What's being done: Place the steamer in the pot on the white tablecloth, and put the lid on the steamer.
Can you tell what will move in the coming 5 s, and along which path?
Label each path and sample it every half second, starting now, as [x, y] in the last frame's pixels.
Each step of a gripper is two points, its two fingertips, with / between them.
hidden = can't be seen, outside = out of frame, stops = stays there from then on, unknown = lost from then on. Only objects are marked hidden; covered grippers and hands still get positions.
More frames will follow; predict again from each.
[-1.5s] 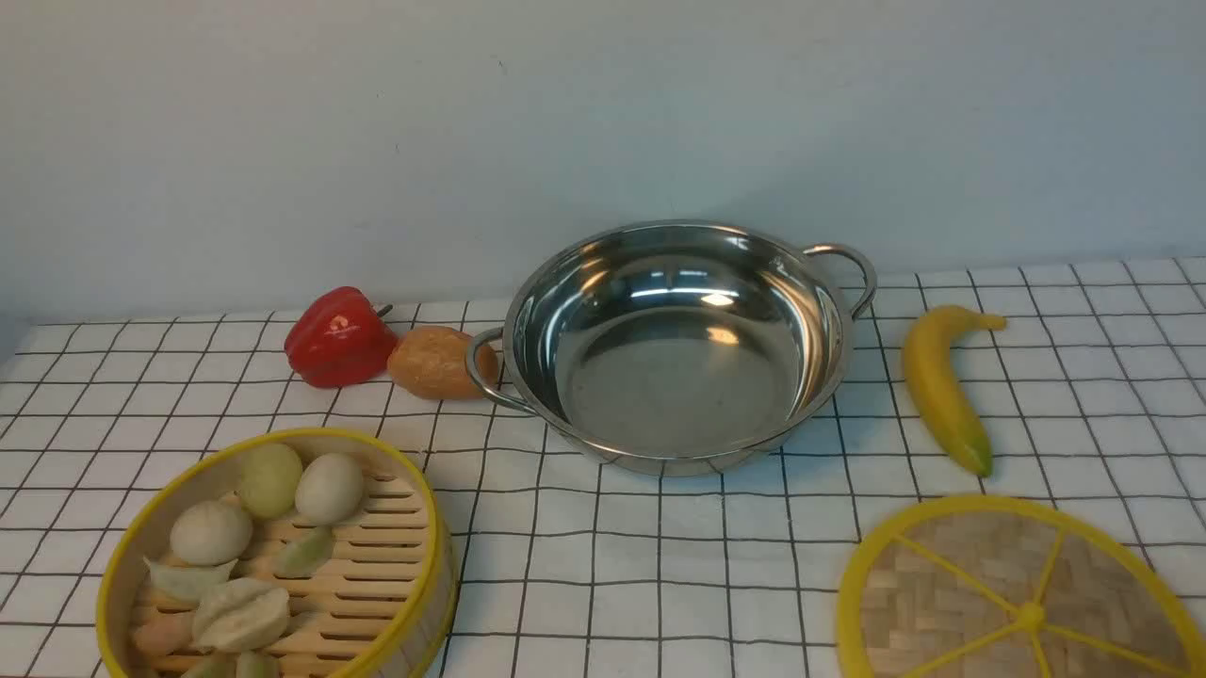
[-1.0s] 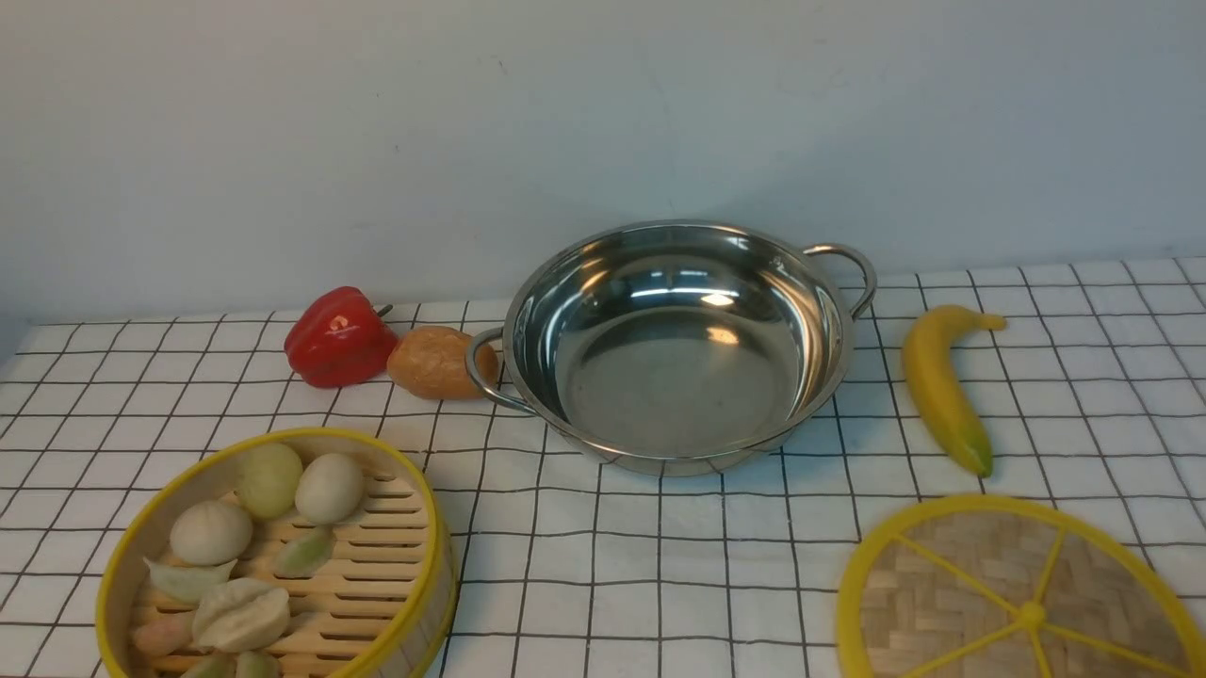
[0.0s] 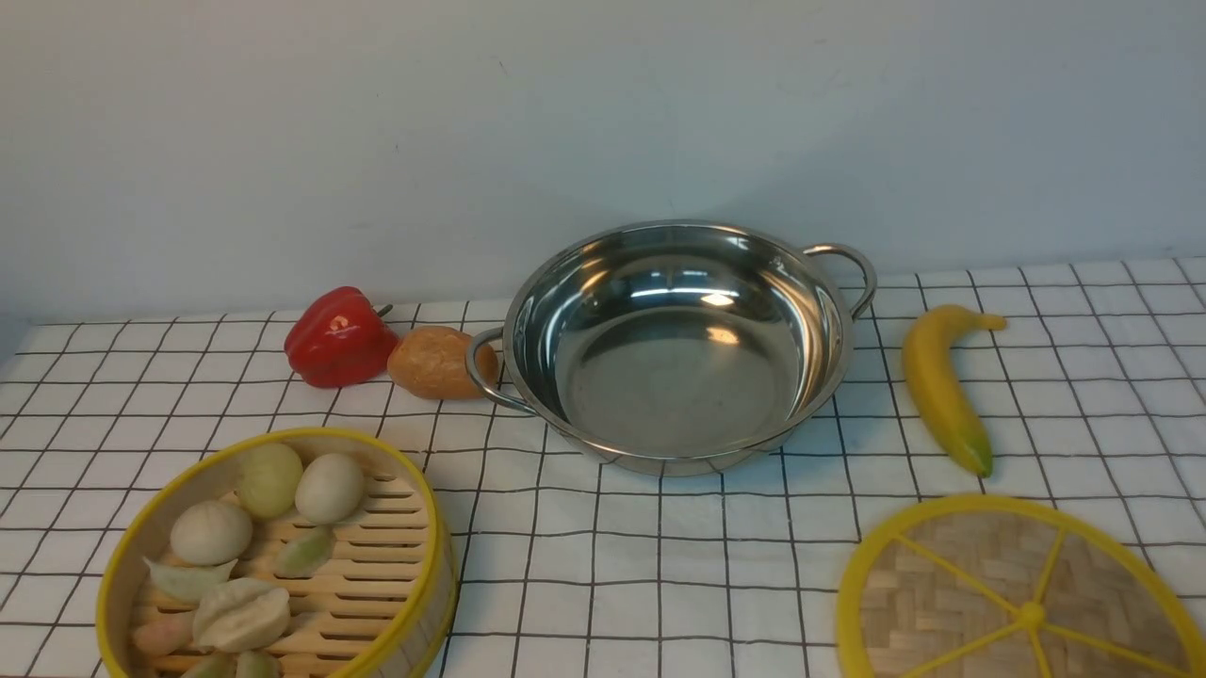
yellow-rimmed bamboo steamer: [277, 573] [277, 573] [277, 573] [277, 573] [277, 573] [277, 573] [277, 573] [311, 499] [354, 408] [425, 312] [587, 238]
robot's left gripper: outside outside/[15, 594] [102, 579]/[148, 575] [273, 573]/[306, 587] [343, 559]/[389, 581] [383, 590]/[421, 608] [396, 629]/[429, 642] [370, 627]/[374, 629] [375, 558]/[378, 561] [478, 394]/[480, 398] [620, 322]/[620, 326]

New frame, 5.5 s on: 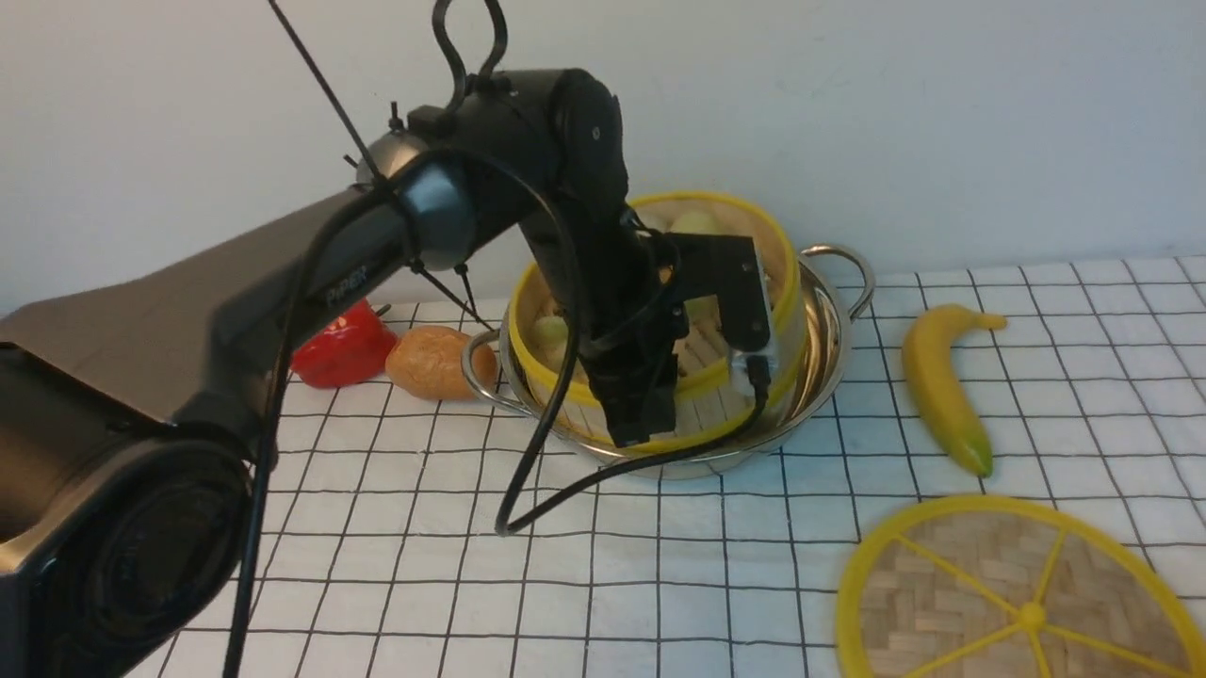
yellow-rimmed bamboo steamer: [658, 324] [668, 340] [675, 352] [669, 350] stops
robot's left gripper: [658, 417]/[658, 420] [670, 416]/[671, 421] [679, 380]/[684, 425] [584, 238]/[605, 284] [647, 219]/[656, 231] [574, 244]/[579, 252] [572, 303]/[605, 351] [578, 350]/[592, 380] [577, 344]/[595, 383] [574, 351]/[591, 390] [564, 72]/[608, 110]

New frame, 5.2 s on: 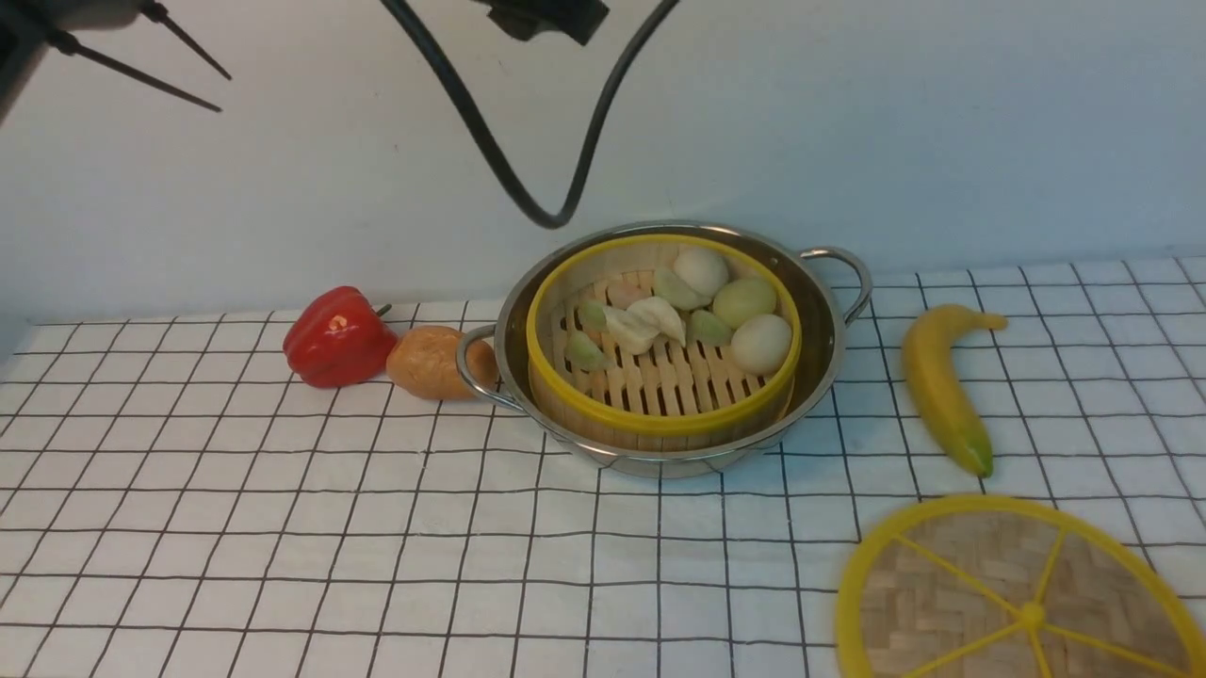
robot's left gripper: outside/[578, 9] outside outside outside/[34, 672] outside outside stops
robot's right gripper: outside outside outside outside outside outside outside outside outside [1111, 574]/[1145, 556] [1047, 653]/[1078, 627]

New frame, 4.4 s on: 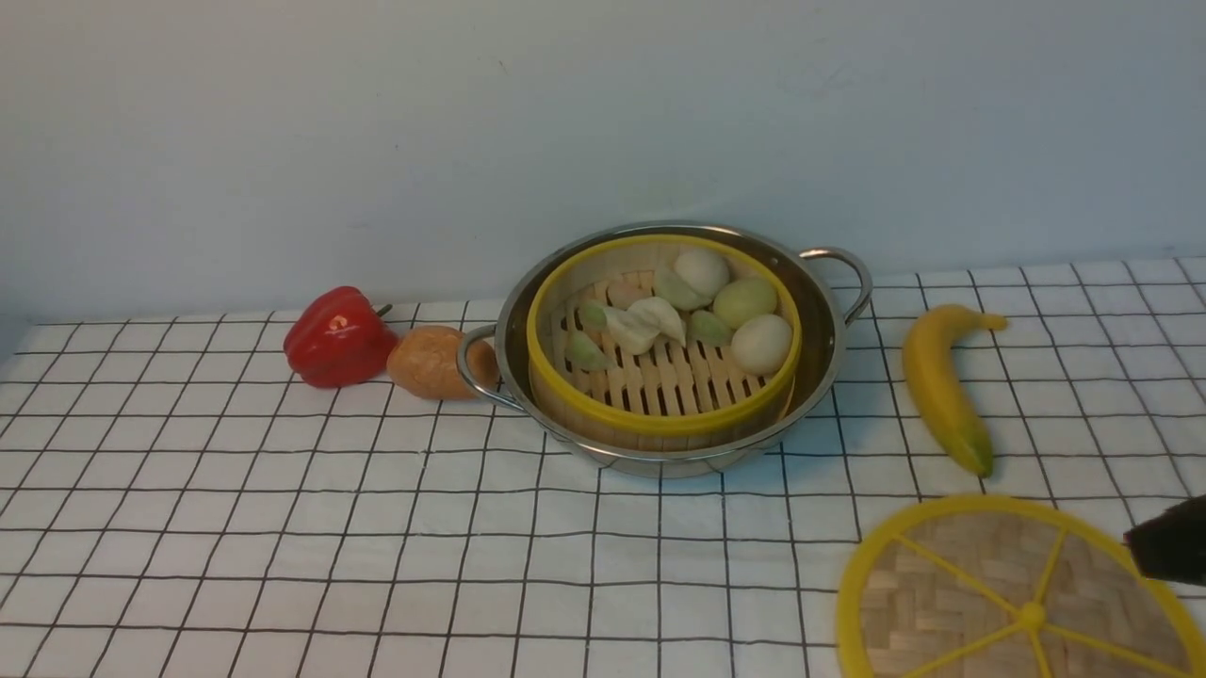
yellow-rimmed woven lid: [1027, 622] [1027, 622] [1027, 622] [1027, 622] [1027, 622] [963, 544] [857, 416] [751, 287] [699, 256] [683, 291] [679, 323]
robot's right gripper: [1153, 549]/[1190, 534] [1067, 667]/[1098, 640] [1006, 586]/[1036, 561] [1024, 613]/[1055, 590] [1016, 618]/[1047, 595] [1027, 631]/[1049, 615] [1030, 534]/[1050, 519] [795, 227]/[812, 214] [709, 243]/[721, 230] [695, 264]/[707, 250] [688, 286]/[699, 272]

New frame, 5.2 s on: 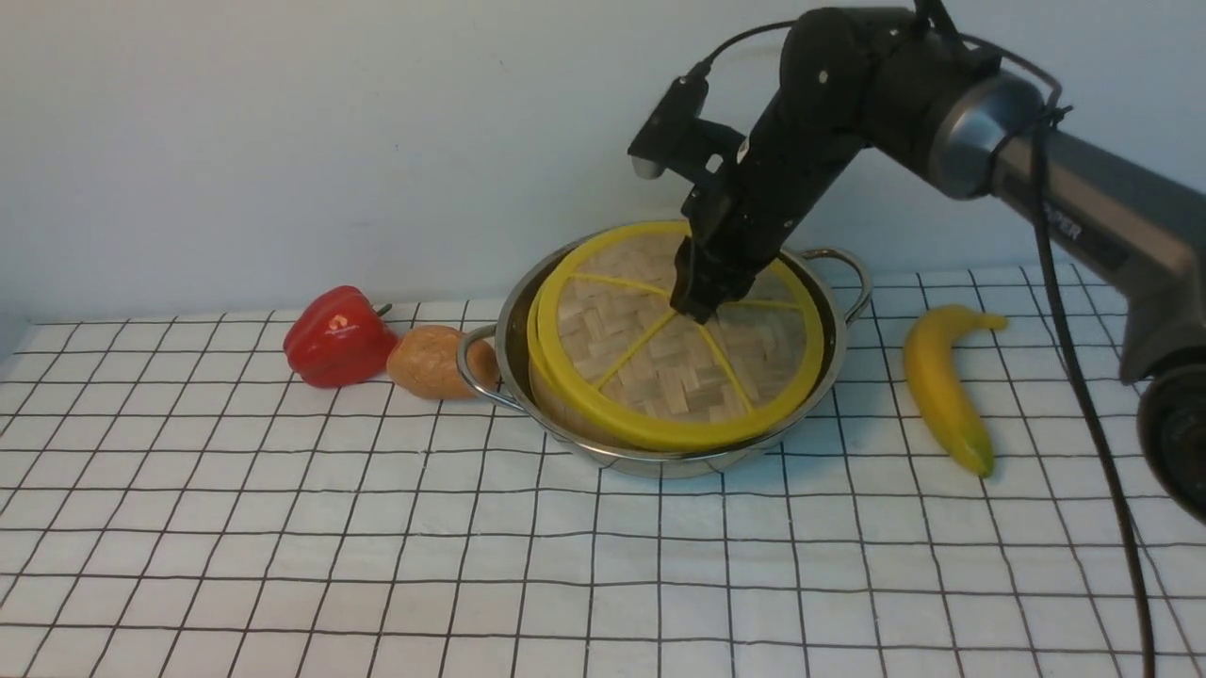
yellow-rimmed woven lid: [680, 335] [676, 331] [670, 322] [664, 322] [656, 324] stops
robot's right gripper: [684, 307]/[693, 292] [679, 298]/[687, 283] [673, 286]/[679, 270] [669, 284]/[673, 267] [655, 278]/[660, 261] [649, 289]/[659, 254] [681, 163]/[715, 90] outside [1000, 3]/[1005, 2] outside outside

